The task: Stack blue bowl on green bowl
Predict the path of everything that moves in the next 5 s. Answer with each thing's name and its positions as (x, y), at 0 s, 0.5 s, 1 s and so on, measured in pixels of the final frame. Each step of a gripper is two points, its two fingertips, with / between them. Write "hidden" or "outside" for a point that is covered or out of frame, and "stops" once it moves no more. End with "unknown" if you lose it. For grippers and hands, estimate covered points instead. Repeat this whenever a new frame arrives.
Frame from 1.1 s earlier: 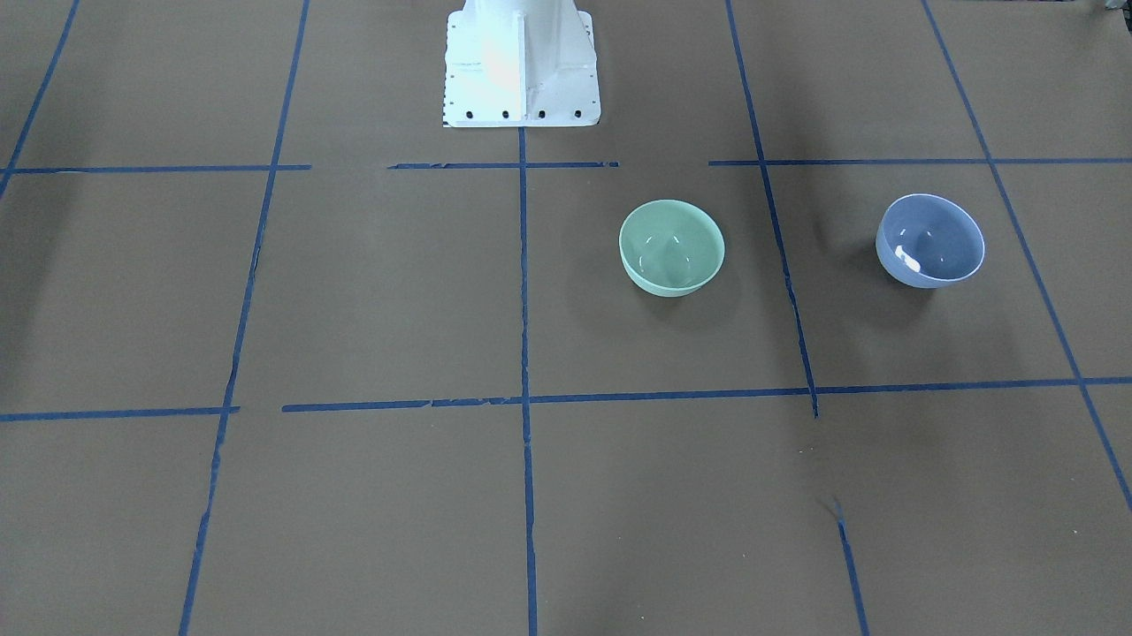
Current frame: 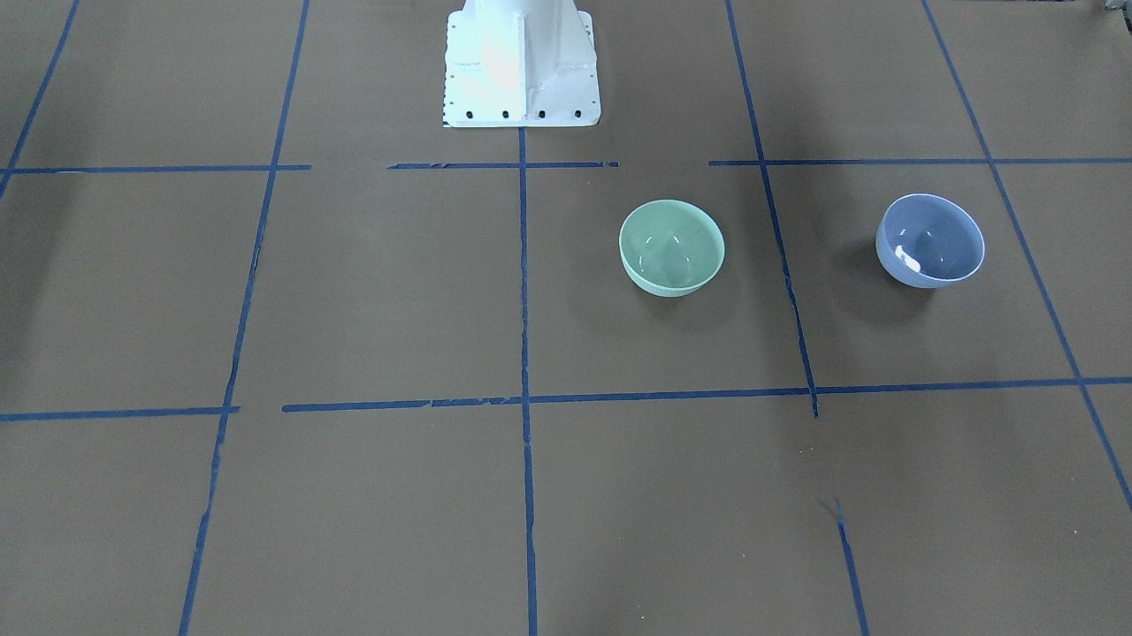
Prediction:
blue bowl: (930, 240) (930, 240) (930, 240) (930, 240) (886, 229) (834, 215) (782, 201) (728, 220) (674, 238) stops
robot's left gripper: outside/(1122, 190) (1097, 235)/(1036, 227) (1018, 241)/(964, 235) (988, 243)/(949, 239) (970, 241)/(968, 241) (964, 215)/(962, 215) (830, 195)/(828, 195) (729, 206)/(727, 206) (718, 225)/(716, 226) (718, 229)/(716, 230) (736, 219)/(702, 227)

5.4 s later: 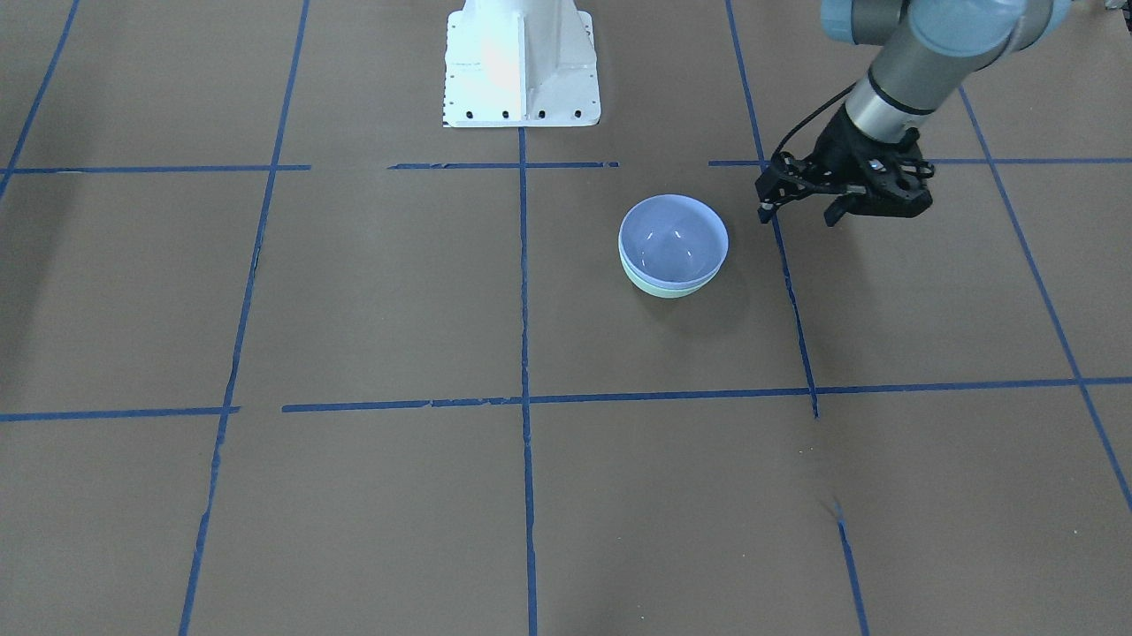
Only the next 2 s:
robot's left gripper: (821, 222)/(760, 218) (1041, 235)/(969, 217) outside outside outside

